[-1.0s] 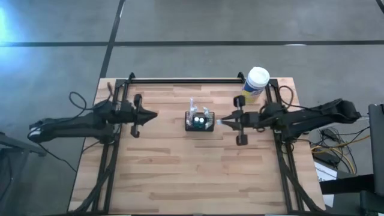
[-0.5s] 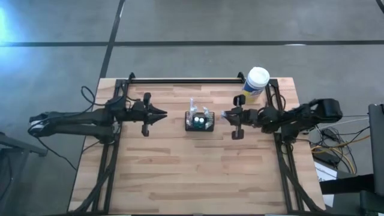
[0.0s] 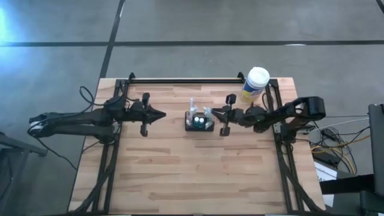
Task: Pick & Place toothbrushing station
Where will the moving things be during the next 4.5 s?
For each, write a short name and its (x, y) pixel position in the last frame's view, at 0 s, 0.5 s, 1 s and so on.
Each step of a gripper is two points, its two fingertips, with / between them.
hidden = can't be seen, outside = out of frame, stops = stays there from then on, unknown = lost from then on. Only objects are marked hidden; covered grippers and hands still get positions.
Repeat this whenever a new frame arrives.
small plastic-wrapped toiletry item: (212, 113) (208, 114) (203, 115) stops
robot's left gripper: (164, 113)/(164, 114) (164, 113)/(164, 114) (164, 114)/(164, 115) (164, 114)/(164, 115) (164, 114)/(164, 115) (164, 114)/(164, 115) (164, 114)/(164, 115) (152, 115)/(152, 115) (147, 113)/(147, 113) (146, 116)/(146, 116)
robot's right gripper: (210, 110)/(210, 110) (207, 112)/(207, 112) (202, 114)/(202, 113) (202, 115)/(202, 115) (202, 115)/(202, 115) (202, 116)/(203, 111) (205, 115)/(206, 108) (222, 116)/(223, 113) (235, 118)/(235, 118) (240, 118)/(240, 118)

